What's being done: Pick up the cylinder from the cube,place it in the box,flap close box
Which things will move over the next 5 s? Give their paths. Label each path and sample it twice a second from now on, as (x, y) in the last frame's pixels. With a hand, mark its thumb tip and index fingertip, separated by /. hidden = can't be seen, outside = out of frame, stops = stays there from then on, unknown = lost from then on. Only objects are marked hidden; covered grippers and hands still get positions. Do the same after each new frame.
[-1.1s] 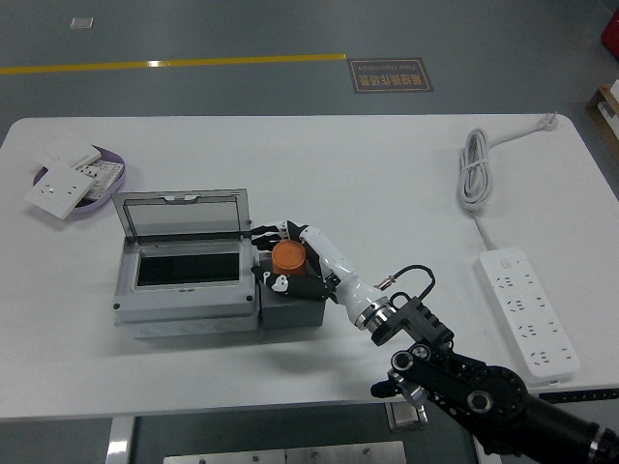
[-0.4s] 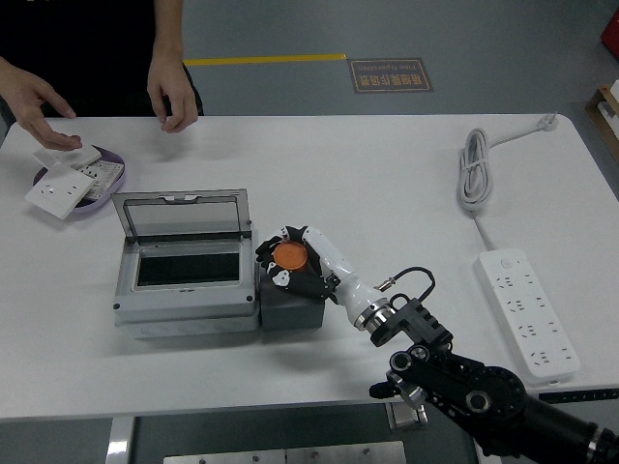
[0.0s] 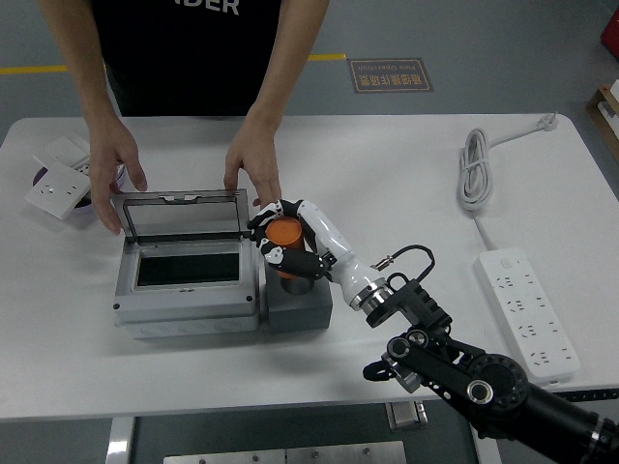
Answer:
orange cylinder: (287, 246) (211, 246) (221, 256) (229, 244) (216, 247) (213, 251) (218, 259) (211, 268) (205, 272) stops
white and black robot hand: (257, 238)/(249, 227) (174, 258)/(161, 250) (196, 273)/(182, 257) (200, 255)/(190, 245) (185, 260)/(174, 252) (176, 264)/(167, 256) (180, 272)/(171, 263) (177, 288)/(167, 262) (148, 289)/(140, 243) (121, 254)/(117, 202) (138, 231)/(136, 183)
human hand on the left: (144, 188)/(117, 232) (152, 197)/(122, 242) (155, 195)/(124, 241) stops
human hand on the right: (230, 189)/(265, 215) (229, 191)/(259, 230) (227, 190)/(260, 229) (228, 190)/(261, 227) (228, 189)/(260, 229) (227, 189)/(259, 232) stops

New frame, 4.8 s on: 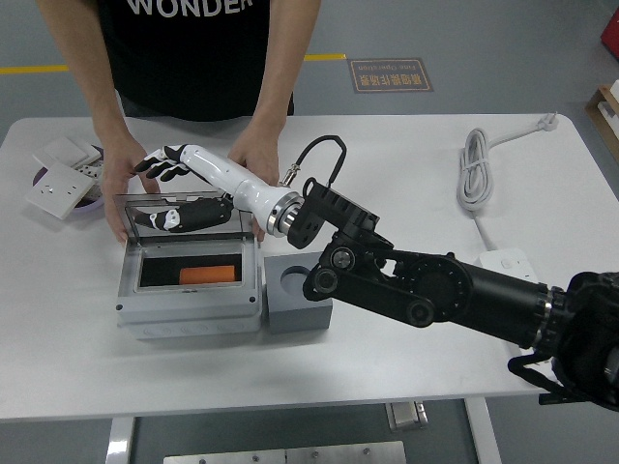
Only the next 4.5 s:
transparent hinged box lid: (186, 218) (183, 233) (184, 251) (187, 263) stops
white and black robot hand: (134, 218)/(133, 171) (143, 250)/(139, 201) (158, 290)/(150, 242) (186, 288)/(177, 247) (239, 215)/(234, 180) (335, 171)/(334, 141) (423, 156)/(429, 132) (443, 151)/(456, 127) (442, 146)/(456, 119) (446, 142)/(462, 114)
human hand on the left: (157, 195)/(124, 240) (157, 199)/(122, 243) (133, 174)/(103, 216) (95, 132)/(77, 174) outside outside outside outside outside outside
human hand on the right: (228, 189)/(259, 239) (228, 193)/(261, 227) (222, 181)/(252, 204) (214, 160)/(236, 179) outside outside outside outside outside outside

